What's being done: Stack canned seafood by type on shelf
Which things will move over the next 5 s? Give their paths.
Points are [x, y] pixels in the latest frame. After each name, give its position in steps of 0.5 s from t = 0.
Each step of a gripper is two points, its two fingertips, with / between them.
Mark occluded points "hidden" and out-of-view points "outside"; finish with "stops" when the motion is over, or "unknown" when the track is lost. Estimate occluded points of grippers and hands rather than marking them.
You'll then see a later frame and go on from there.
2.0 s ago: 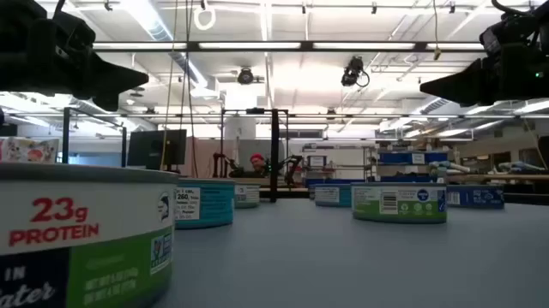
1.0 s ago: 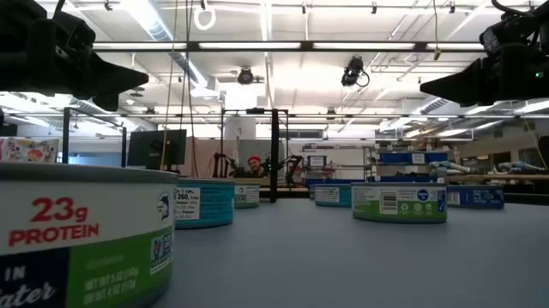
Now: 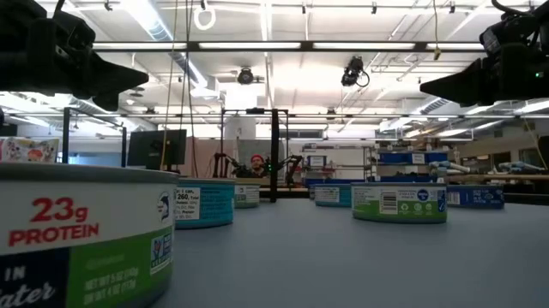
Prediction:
robot's left gripper: [145, 77]/[144, 77] [145, 73]/[145, 73] [144, 53]/[144, 53] [145, 55]/[144, 55] [145, 60]/[145, 60] [145, 60]/[145, 60] [145, 66]/[145, 65] [143, 62]/[143, 62] [139, 60]/[139, 59] [138, 58]/[138, 58] [143, 63]/[142, 63]
robot's right gripper: [420, 89]/[419, 90] [420, 89]/[419, 90] [420, 69]/[420, 70] [409, 78]/[409, 79] [401, 53]/[401, 55] [370, 69]/[370, 69] [341, 95]/[341, 96] [328, 134]/[329, 135] [339, 166]/[337, 165] [350, 171]/[350, 171] [350, 172]/[350, 172]

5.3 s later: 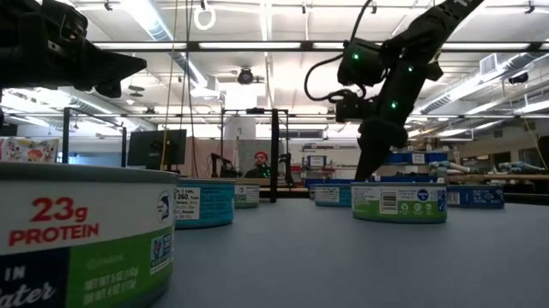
teal seafood can: [340, 195] [341, 196] [343, 197] [344, 198] [344, 198] [327, 197] [327, 197] [327, 197] [324, 197] [311, 191] [297, 181]
robot's left gripper: [143, 64]/[142, 63] [143, 66]/[142, 65] [143, 68]/[142, 67] [142, 67]/[141, 67] [138, 64]/[138, 64] [139, 69]/[138, 69] [139, 71]/[139, 71] [139, 71]/[139, 71] [139, 75]/[138, 75] [138, 81]/[138, 81] [142, 92]/[142, 92]
robot's right gripper: [357, 185]/[357, 185] [364, 185]/[364, 186] [336, 149]/[337, 152] [361, 162]/[360, 164] [355, 186]/[352, 185] [339, 196]/[340, 196] [326, 162]/[329, 163] [340, 179]/[345, 180] [332, 191]/[338, 192] [322, 185]/[322, 185] [298, 150]/[298, 150]

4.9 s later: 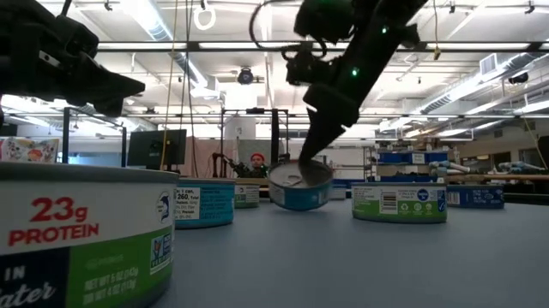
teal seafood can: [300, 186] [295, 154] [280, 132] [276, 128] [276, 127] [275, 121] [273, 115] [269, 111] [266, 106] [251, 95] [227, 97]
robot's left gripper: [141, 88]/[140, 88] [145, 96]/[145, 96] [150, 102]/[146, 96] [175, 106]/[166, 79] [215, 100]/[210, 73] [248, 115]/[249, 97] [253, 111]/[252, 85] [254, 107]/[253, 84] [255, 101]/[255, 88] [250, 94]/[251, 82] [212, 88]/[216, 80]
robot's right gripper: [302, 158]/[302, 158] [297, 119]/[297, 119] [282, 97]/[282, 97] [280, 96]/[280, 96] [280, 95]/[280, 95] [279, 93]/[279, 93] [274, 80]/[274, 80] [271, 75]/[271, 75] [268, 72]/[268, 72] [276, 66]/[277, 62] [281, 57]/[281, 56]

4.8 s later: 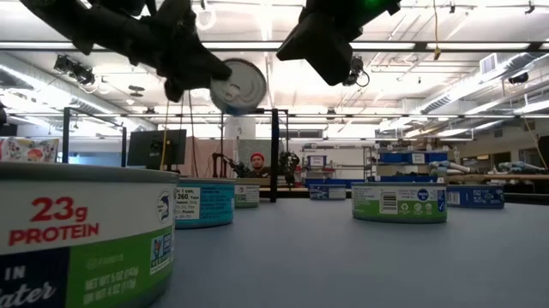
teal seafood can: [238, 87] [212, 114] [209, 136] [206, 158] [207, 166] [208, 170] [209, 170] [214, 170] [226, 170] [232, 170] [233, 171]
robot's left gripper: [226, 83]/[229, 72] [206, 116]/[212, 109] [203, 151]/[209, 144] [194, 159]/[205, 150] [185, 163]/[198, 157] [197, 146]/[200, 144] [178, 161]/[178, 161] [193, 174]/[193, 174] [208, 165]/[208, 165] [214, 158]/[214, 158] [223, 166]/[223, 166]
robot's right gripper: [280, 58]/[282, 53] [276, 65]/[276, 65] [274, 68]/[274, 68] [274, 68]/[274, 68] [274, 68]/[274, 68] [278, 67]/[279, 67] [280, 69]/[280, 69] [283, 73]/[283, 72] [285, 72]/[285, 72] [284, 77]/[285, 77] [283, 81]/[283, 80]

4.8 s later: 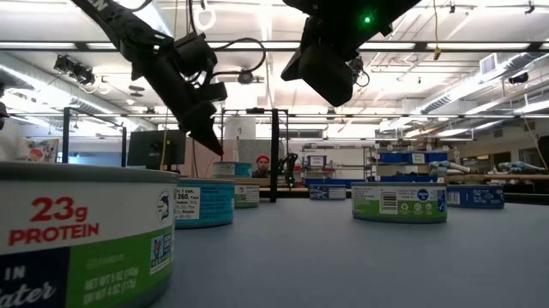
robot's left gripper: [221, 156]/[221, 156] [230, 169]/[230, 169] [232, 172]/[232, 173] [212, 171]/[212, 171] [218, 166]/[218, 166] [225, 161]/[225, 161] [230, 163]/[230, 163] [235, 164]/[235, 164] [240, 126]/[240, 126] [216, 90]/[216, 90] [214, 73]/[214, 73]
robot's right gripper: [285, 78]/[285, 78] [283, 83]/[283, 83] [283, 84]/[283, 83] [284, 84]/[284, 84] [284, 84]/[284, 84] [284, 84]/[284, 84] [283, 85]/[283, 84] [282, 86]/[282, 85] [280, 82]/[280, 82] [296, 137]/[296, 137] [378, 123]/[378, 122]

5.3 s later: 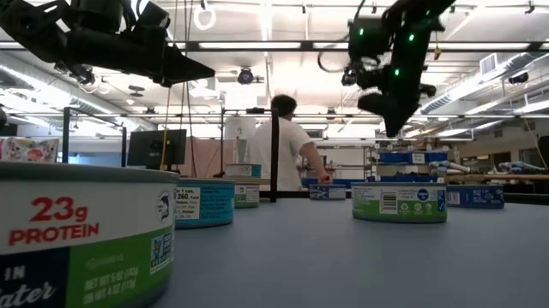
green and white seafood can: hidden hidden hidden hidden [405, 182] [411, 182] [408, 182] [385, 163] [334, 105] [290, 36] [280, 1]
robot's left gripper: [214, 72]/[214, 72] [214, 73]/[214, 73] [214, 75]/[214, 75] [214, 75]/[214, 75] [214, 75]/[214, 75] [214, 75]/[214, 75] [214, 74]/[214, 74] [213, 68]/[213, 68] [213, 58]/[207, 54] [204, 2]/[201, 19] outside/[228, 2]
robot's right gripper: [391, 139]/[394, 138] [406, 172]/[415, 167] [411, 192]/[418, 187] [410, 190]/[410, 190] [391, 162]/[392, 162] [397, 157]/[405, 152] [404, 176]/[414, 172] [390, 165]/[395, 164] [327, 94]/[334, 101] [289, 14]/[292, 35] outside

